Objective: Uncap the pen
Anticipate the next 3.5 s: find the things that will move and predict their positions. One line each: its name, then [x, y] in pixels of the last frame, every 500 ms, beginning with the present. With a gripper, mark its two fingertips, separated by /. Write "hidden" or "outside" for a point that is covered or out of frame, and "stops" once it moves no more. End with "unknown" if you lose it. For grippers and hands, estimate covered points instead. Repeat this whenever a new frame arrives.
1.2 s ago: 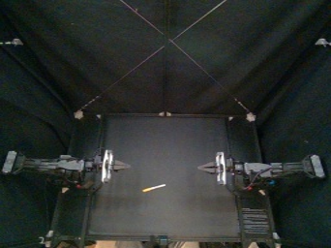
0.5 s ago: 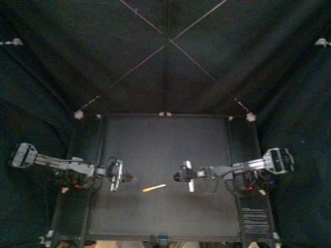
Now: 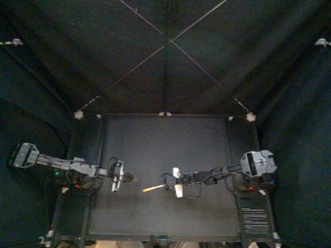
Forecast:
white pen with orange cap: [154, 188] [154, 188] [154, 188] [153, 181] [153, 172] [153, 170] stops
robot's left gripper: [135, 180]/[135, 181] [136, 176]/[133, 186] [136, 174]/[134, 186] [139, 168]/[137, 179] [143, 164]/[143, 175] [144, 164]/[145, 174] [144, 163]/[145, 172] [144, 165]/[145, 170]
robot's right gripper: [167, 193]/[166, 185] [167, 194]/[166, 184] [166, 193]/[166, 184] [166, 188]/[166, 184] [165, 177]/[165, 173] [165, 175]/[165, 171] stops

